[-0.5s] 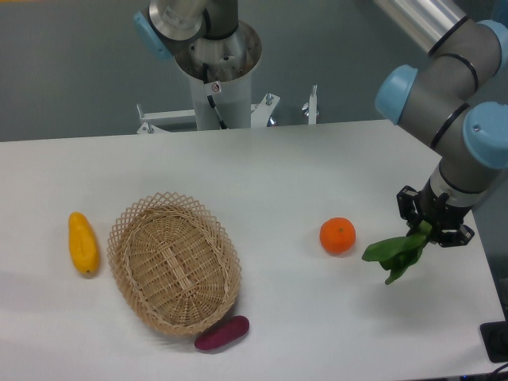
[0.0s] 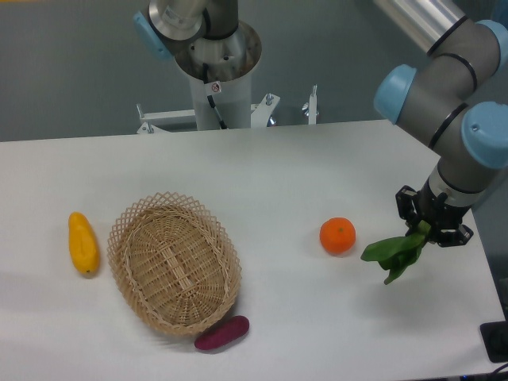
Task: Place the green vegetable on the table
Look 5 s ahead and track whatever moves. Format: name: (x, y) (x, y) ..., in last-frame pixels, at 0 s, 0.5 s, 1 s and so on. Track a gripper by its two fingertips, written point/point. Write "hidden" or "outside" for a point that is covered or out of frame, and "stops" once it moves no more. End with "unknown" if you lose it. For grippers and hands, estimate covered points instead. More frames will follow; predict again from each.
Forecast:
green bok choy: (400, 248) (373, 258) (346, 267) (322, 280) (311, 303) (312, 313) (321, 320) (331, 326) stops
gripper: (421, 242)/(412, 235) (403, 250)/(393, 242) (363, 257)/(353, 249) (342, 267)/(332, 260) (332, 292)/(321, 285) (343, 302)/(312, 281) (362, 309)/(321, 283) (406, 297)/(360, 271) (439, 278)/(394, 249) (457, 269)/(413, 239) (457, 268)/(414, 238)

